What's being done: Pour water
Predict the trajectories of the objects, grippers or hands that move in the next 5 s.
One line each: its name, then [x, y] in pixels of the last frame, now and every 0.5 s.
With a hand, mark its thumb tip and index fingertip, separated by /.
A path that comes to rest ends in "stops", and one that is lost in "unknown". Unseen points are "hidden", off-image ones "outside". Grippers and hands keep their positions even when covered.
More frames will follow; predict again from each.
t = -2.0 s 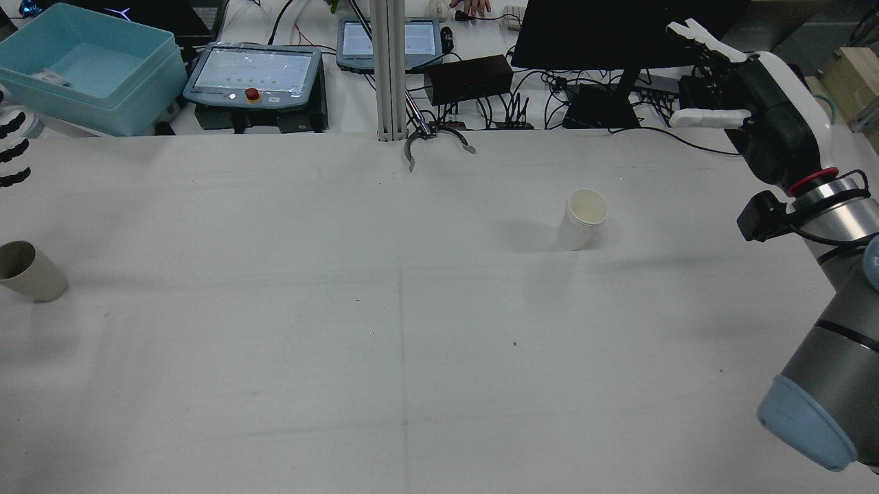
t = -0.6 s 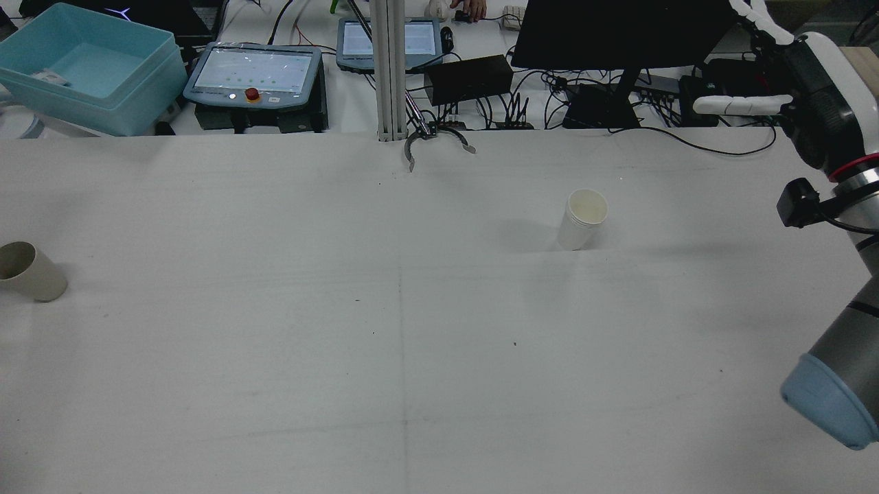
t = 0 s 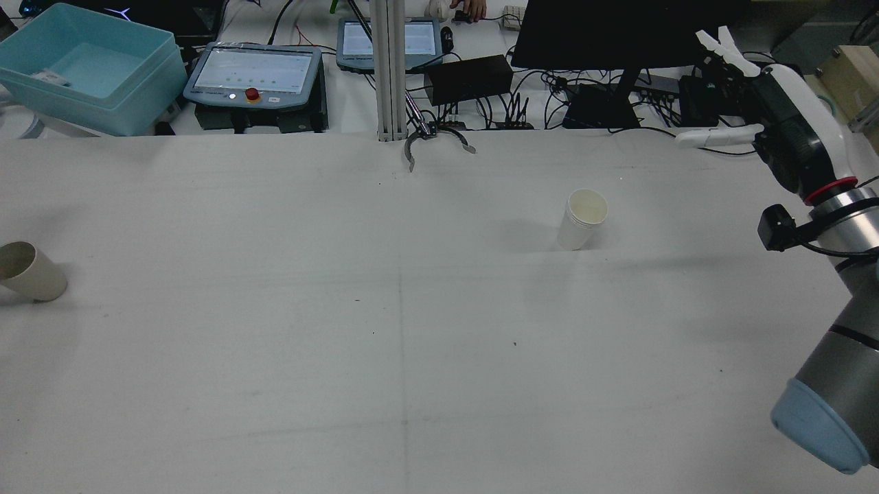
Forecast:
left robot hand: outside outside outside outside [10, 309]/[16, 198] [17, 307]/[23, 198] [21, 306]/[28, 198] [26, 308]/[35, 202] [41, 302]/[47, 200] [51, 289]/[53, 199] [49, 279]/[49, 202]
right robot hand: [676, 139]/[696, 33] [656, 155]/[674, 48] [652, 159]/[668, 52] [648, 155]/[661, 54] [646, 155]/[658, 53] stops

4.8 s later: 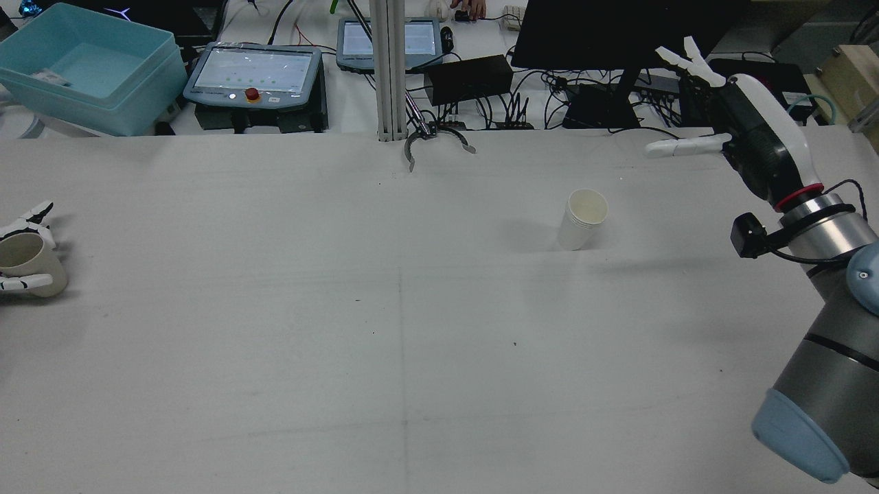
beige cup: [29, 265] [19, 262] [20, 249] [30, 236] [33, 233] [32, 233] [32, 233] [31, 234] [30, 236] stops
left robot hand: [52, 279]/[52, 202] [43, 279]/[44, 203] [43, 264]/[47, 189] [56, 252]/[60, 175] [59, 250]/[64, 174] [58, 250]/[61, 173] [58, 250]/[60, 173] [57, 250]/[60, 173] [56, 251]/[59, 174] [53, 252]/[57, 177] [50, 254]/[53, 178]
right robot hand: [646, 150]/[657, 48] [647, 146]/[654, 46] [633, 157]/[645, 65] [613, 193]/[632, 109] [589, 229]/[604, 151] [583, 238]/[597, 165] [589, 238]/[602, 170] [585, 235]/[599, 171] [569, 235]/[583, 173] [559, 237]/[573, 174] [556, 233]/[560, 201]

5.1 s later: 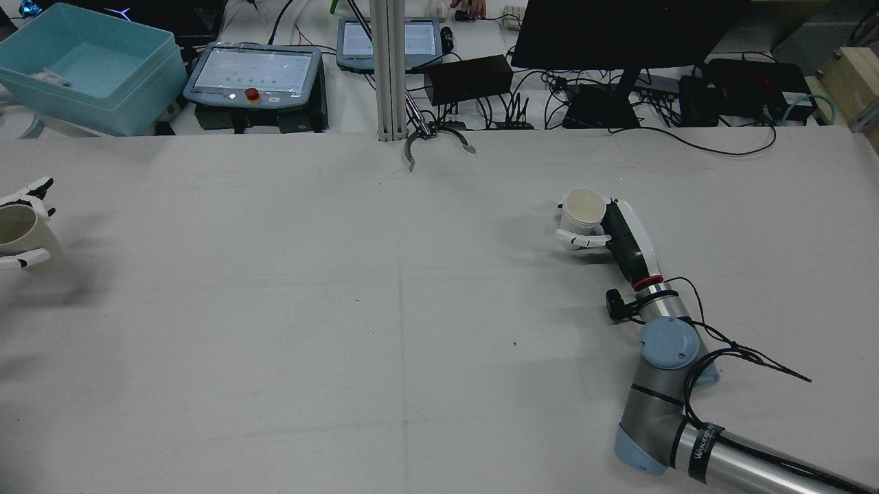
beige cup: [25, 239] [29, 236] [98, 224] [270, 235] [344, 259] [350, 267] [354, 276] [347, 270] [258, 217] [154, 184] [45, 209]
stacked white paper cups: [581, 218] [573, 219] [575, 189] [575, 159] [546, 123] [494, 114] [433, 184] [417, 193] [513, 122] [596, 79] [633, 112]
left robot hand: [49, 254]/[52, 178] [52, 251]/[57, 176] [125, 243]/[134, 168] [294, 261]/[305, 190] [363, 287]/[376, 210] [369, 295]/[382, 215] [374, 305]/[386, 225] [368, 298]/[379, 219] [281, 238]/[286, 166] [180, 198]/[179, 130] [74, 221]/[64, 151]
right robot hand: [556, 232]/[559, 204] [550, 224]/[555, 203] [551, 194]/[556, 169] [546, 164]/[556, 137] [510, 144]/[526, 95] [470, 168]/[469, 80] [417, 230]/[407, 147] [404, 234]/[396, 159] [479, 154]/[492, 89] [550, 101]/[577, 47] [594, 120]/[619, 77]

